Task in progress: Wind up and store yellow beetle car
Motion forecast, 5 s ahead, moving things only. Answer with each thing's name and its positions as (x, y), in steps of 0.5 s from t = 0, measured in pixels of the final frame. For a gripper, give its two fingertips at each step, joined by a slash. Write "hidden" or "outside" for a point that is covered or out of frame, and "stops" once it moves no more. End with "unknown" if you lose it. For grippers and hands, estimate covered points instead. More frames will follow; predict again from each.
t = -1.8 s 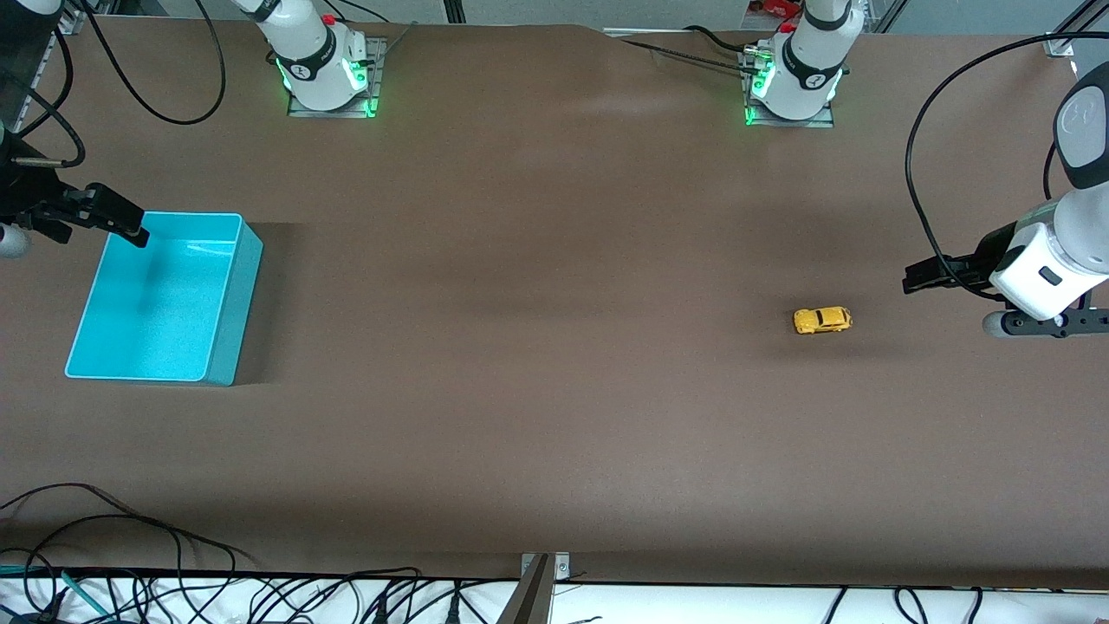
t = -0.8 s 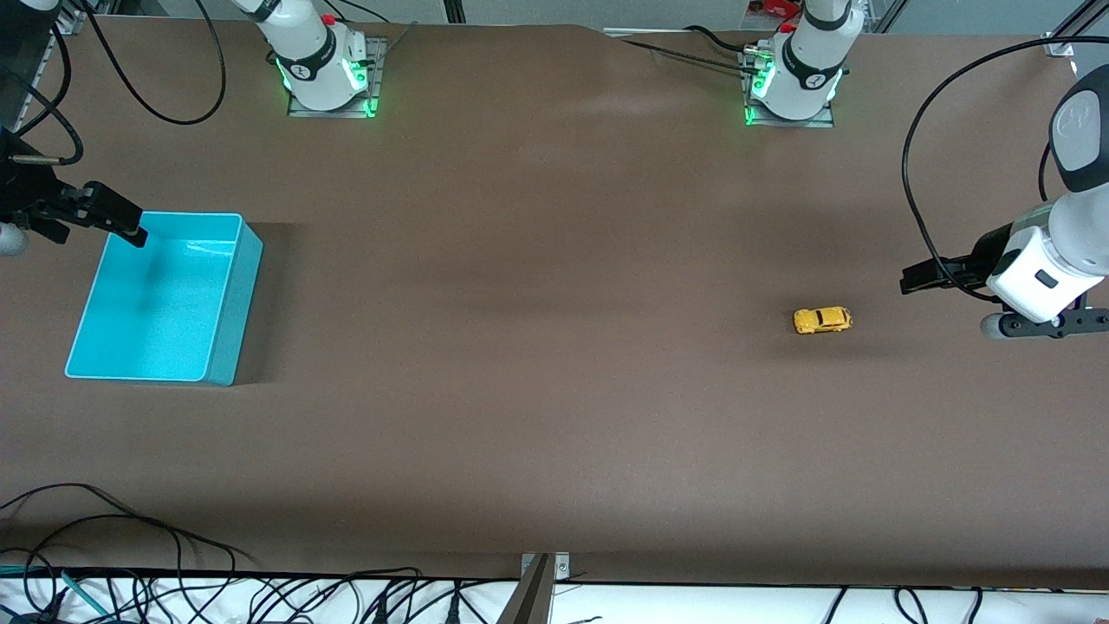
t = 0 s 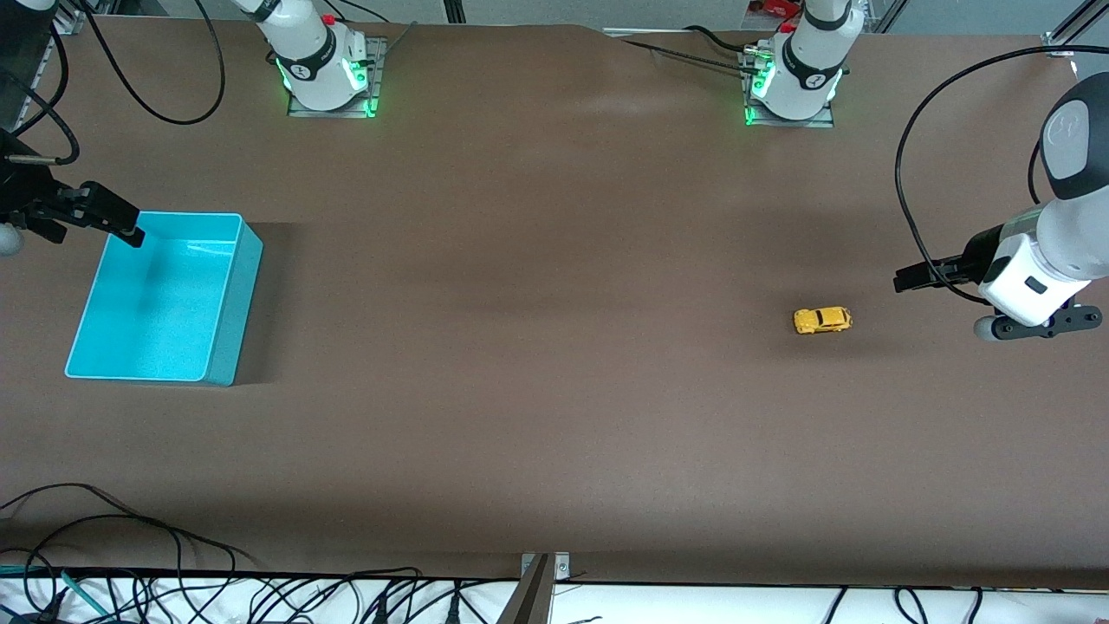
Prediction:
robot's left gripper: (898, 284)/(956, 277) (899, 285)/(955, 274) (900, 284)/(957, 272) (901, 283)/(957, 272) (898, 281)/(954, 270) (894, 286)/(941, 257) (879, 313)/(897, 266) (851, 327)/(854, 279) (839, 337)/(835, 292) (838, 337)/(831, 293) (831, 335)/(825, 292)

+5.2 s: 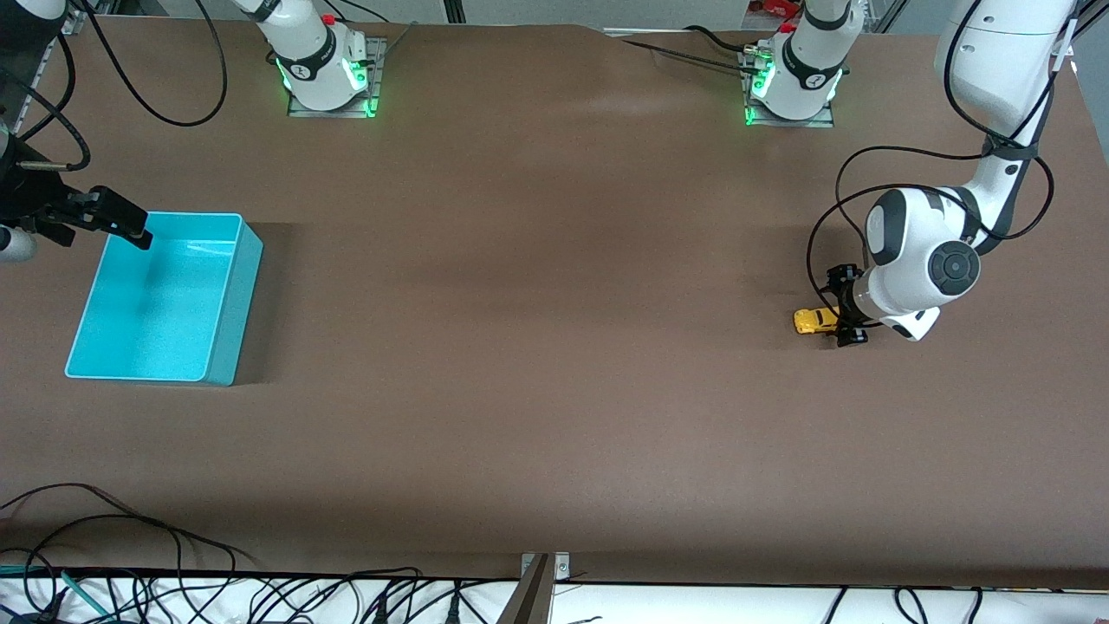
yellow beetle toy car: (823, 321) (820, 317) (783, 314) (746, 310) (750, 310) (781, 310) (828, 312) (864, 314) (882, 315) (809, 318) (716, 321)
robot's left gripper: (829, 334)/(823, 293) (823, 326)/(820, 305) (785, 325)/(784, 305) (742, 318)/(739, 298) (745, 319)/(742, 299) (780, 320)/(779, 300) (830, 323)/(829, 303) (875, 325)/(875, 305) (887, 325)/(886, 305) (887, 330)/(886, 300) (890, 336)/(888, 293)

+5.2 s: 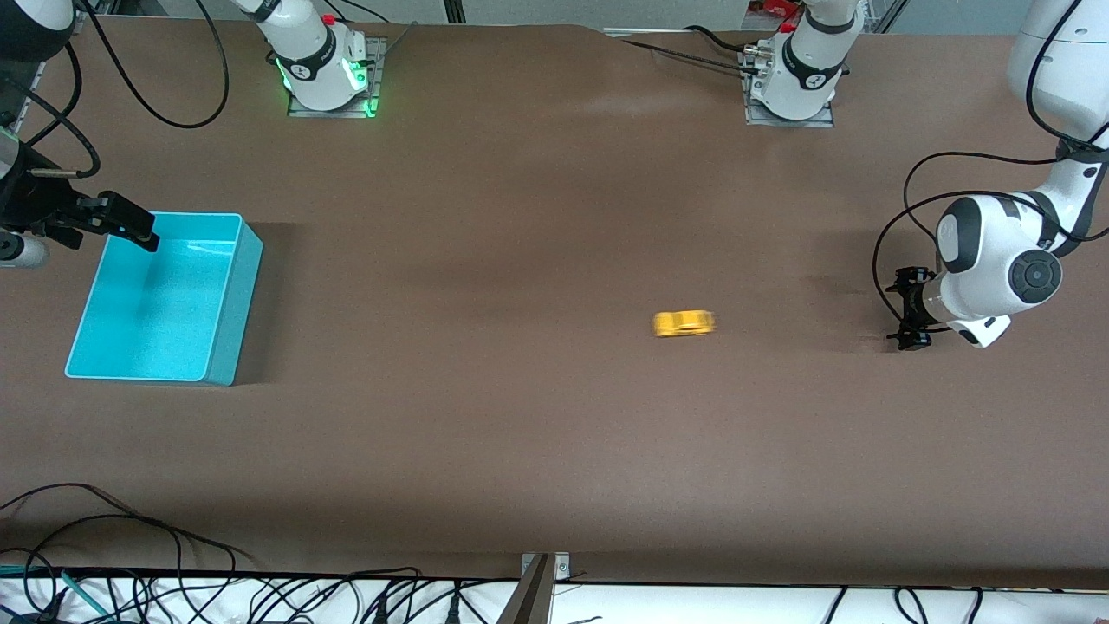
yellow beetle toy car: (683, 322) (372, 345) (291, 361) stops
robot's left gripper: (890, 336)/(888, 293) (890, 336)/(888, 293) (879, 341)/(888, 299) (878, 342)/(895, 302) (877, 329)/(911, 298) (885, 322)/(933, 306) (881, 316)/(934, 306) (877, 311)/(932, 304) (867, 310)/(922, 304) stops
robot's right gripper: (82, 242)/(151, 244) (82, 242)/(151, 244) (83, 242)/(152, 244) (81, 240)/(150, 243) (81, 240)/(149, 243) (92, 246)/(160, 249) (112, 253)/(177, 255) (102, 257)/(163, 263) (104, 257)/(162, 265) (145, 270)/(197, 278) (184, 278)/(231, 286)

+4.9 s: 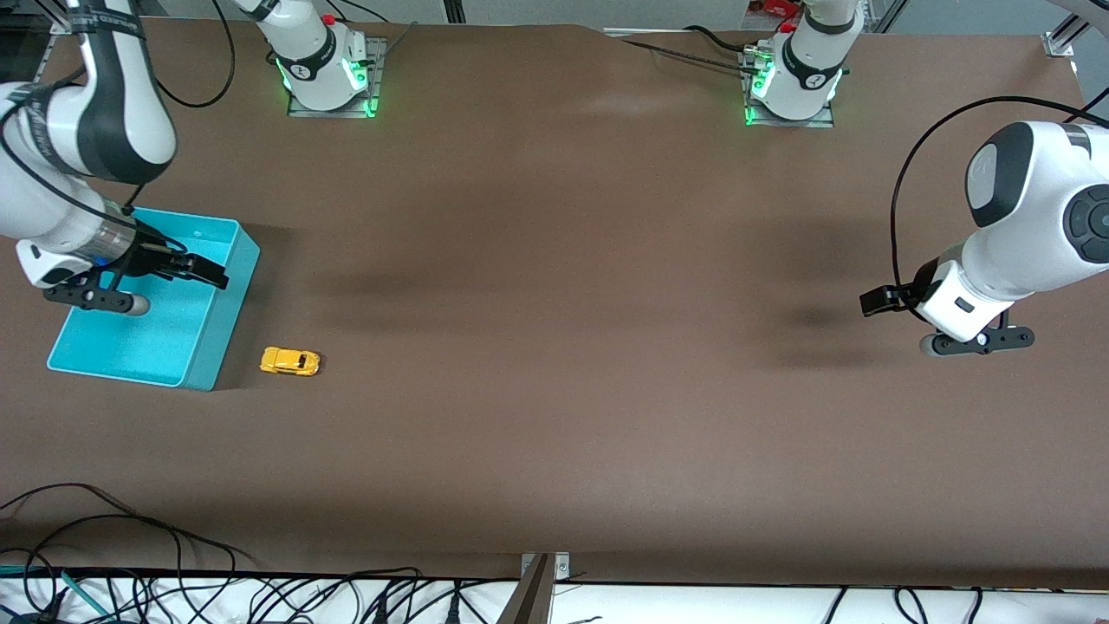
yellow beetle toy car: (291, 361) (291, 361) (291, 361) (291, 361) (291, 360) (291, 360) (291, 359) (271, 352) (250, 344) (193, 306) (166, 269)
robot's right gripper: (174, 275)/(222, 283) (216, 282)/(264, 285) (232, 308)/(282, 306) (249, 323)/(289, 344) (267, 323)/(283, 363) (285, 332)/(284, 375) (289, 343)/(288, 369) (283, 350)/(282, 370) (246, 332)/(244, 353) (188, 292)/(186, 315) (154, 255)/(157, 277)

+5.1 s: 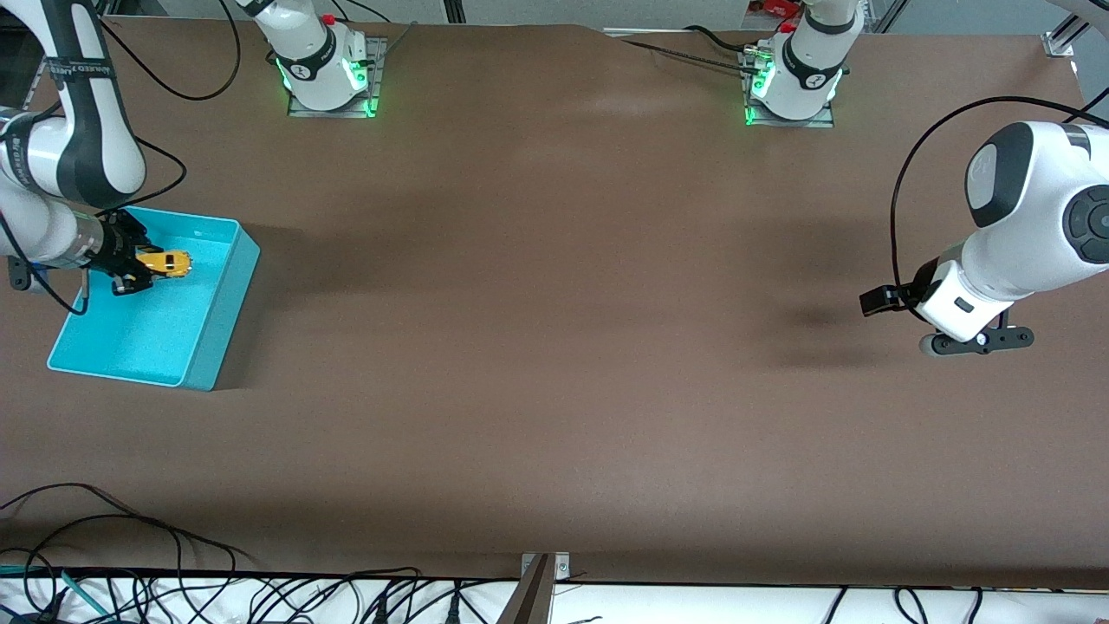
yellow beetle toy car: (161, 263) (176, 260) (187, 258) stops
robot's left gripper: (867, 309)/(922, 304) (867, 309)/(922, 304) (867, 309)/(922, 304) (867, 309)/(922, 304) (867, 309)/(922, 304) (875, 315)/(932, 309) (888, 305)/(947, 302) (901, 306)/(962, 306) (908, 301)/(968, 301) stops
robot's right gripper: (157, 253)/(160, 274) (178, 252)/(181, 272) (184, 249)/(188, 268) (192, 232)/(202, 267) (185, 225)/(200, 268) (180, 235)/(198, 277) (163, 248)/(180, 292) (153, 250)/(172, 295) (141, 243)/(153, 292) (105, 202)/(118, 252) (81, 179)/(102, 227)

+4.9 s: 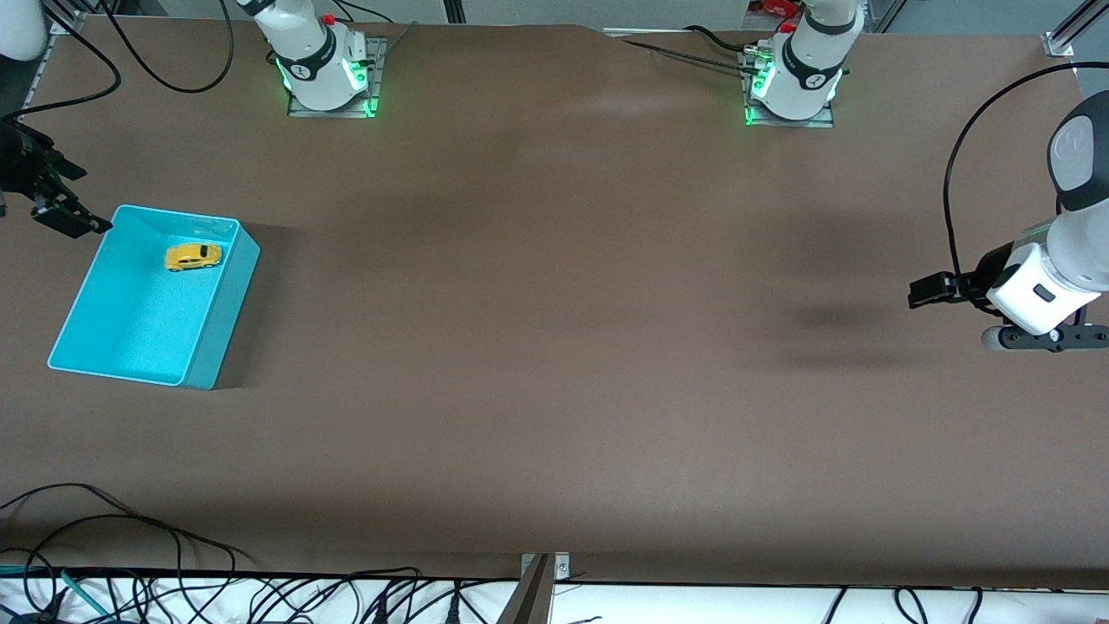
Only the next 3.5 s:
robot's right gripper: (83, 179)/(106, 227) (78, 199)/(99, 243) (51, 190)/(99, 209) (46, 191)/(103, 199) (58, 197)/(121, 203) (57, 196)/(123, 204) (61, 194)/(127, 201) (66, 195)/(131, 202)

